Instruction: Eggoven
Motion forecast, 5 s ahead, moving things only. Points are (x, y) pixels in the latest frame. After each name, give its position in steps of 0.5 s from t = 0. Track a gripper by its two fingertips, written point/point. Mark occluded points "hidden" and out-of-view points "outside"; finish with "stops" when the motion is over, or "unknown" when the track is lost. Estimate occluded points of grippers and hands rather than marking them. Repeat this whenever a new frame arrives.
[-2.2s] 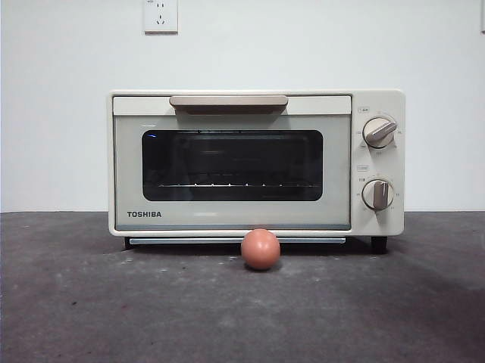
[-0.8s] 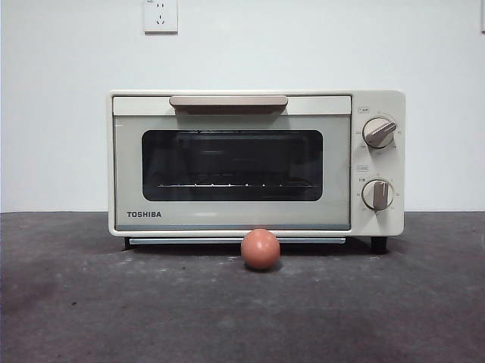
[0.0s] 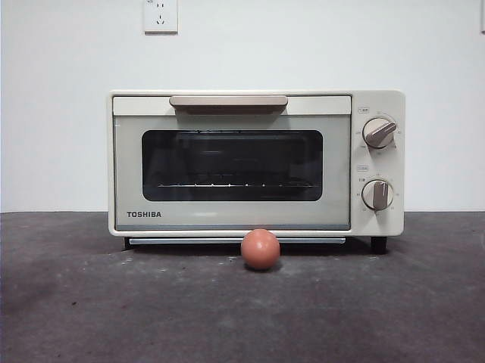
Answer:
brown egg: (261, 249) (261, 249) (261, 249) (261, 249) (261, 249) (261, 249) (263, 249) (265, 235) (265, 186) hidden hidden
left gripper: outside outside outside outside outside outside outside outside outside (115, 35)/(118, 29) (181, 68)/(184, 63)
right gripper: outside (422, 1)/(459, 40) (305, 70)/(356, 105) (242, 170)/(296, 184) (226, 222)/(279, 228) (233, 236)/(283, 242) (236, 248)/(282, 251) (239, 243)/(282, 242) (253, 151)/(298, 151) (305, 0)/(349, 2) outside

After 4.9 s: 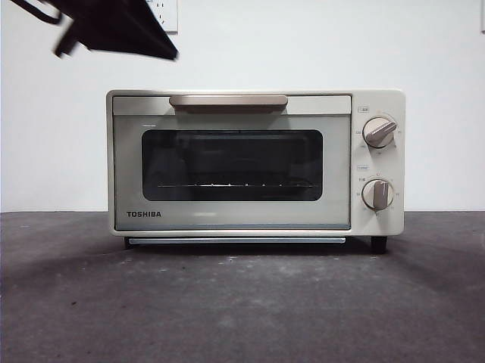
brown egg: hidden hidden hidden hidden hidden (354, 3) (307, 83) (295, 151) (294, 174) (295, 177) (296, 178)
oven door with glass window: (232, 163) (232, 163) (232, 162) (230, 180) (224, 246) (224, 254) stops
left gripper: (174, 59)/(177, 54) (203, 95)/(206, 93) (217, 97)/(221, 94) (248, 120)/(253, 114) (255, 181)/(262, 176) outside outside outside outside outside outside
right gripper: outside outside outside outside outside (311, 8)/(353, 30) (273, 88)/(312, 103) (265, 156)/(305, 162) (265, 178)/(306, 182) (264, 180)/(308, 183) (265, 165)/(310, 173)

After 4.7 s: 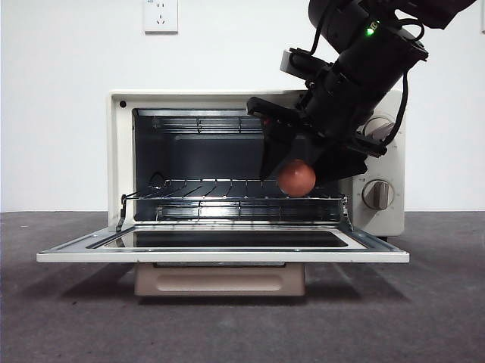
brown egg: (296, 178) (296, 178) (296, 178) (296, 178) (298, 176) (295, 171) (289, 169) stops
oven door with glass window: (224, 254) (224, 254) (224, 254) (224, 254) (226, 248) (229, 207) (233, 163) stops
left gripper: outside outside (34, 151)/(39, 146) (60, 214)/(64, 210) (81, 257)/(85, 252) (104, 214)/(108, 208) (126, 141)/(128, 136) (95, 100)/(99, 93) (41, 42)/(45, 34) (9, 30)/(14, 21) (6, 30)/(12, 22)
right gripper: (261, 180)/(309, 185) (269, 152)/(311, 162) (286, 53)/(329, 68) outside outside outside outside outside outside (385, 11)/(393, 21) (395, 6)/(403, 15)

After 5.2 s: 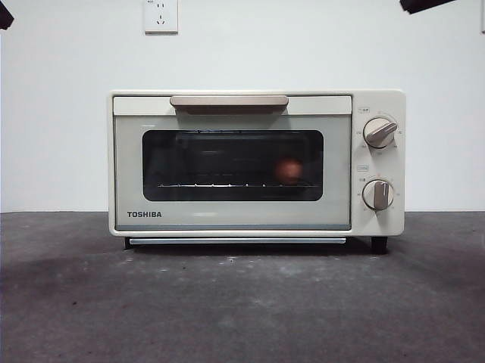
left gripper: (7, 28)/(13, 20) (2, 11)/(8, 4) outside outside outside outside outside outside outside outside outside

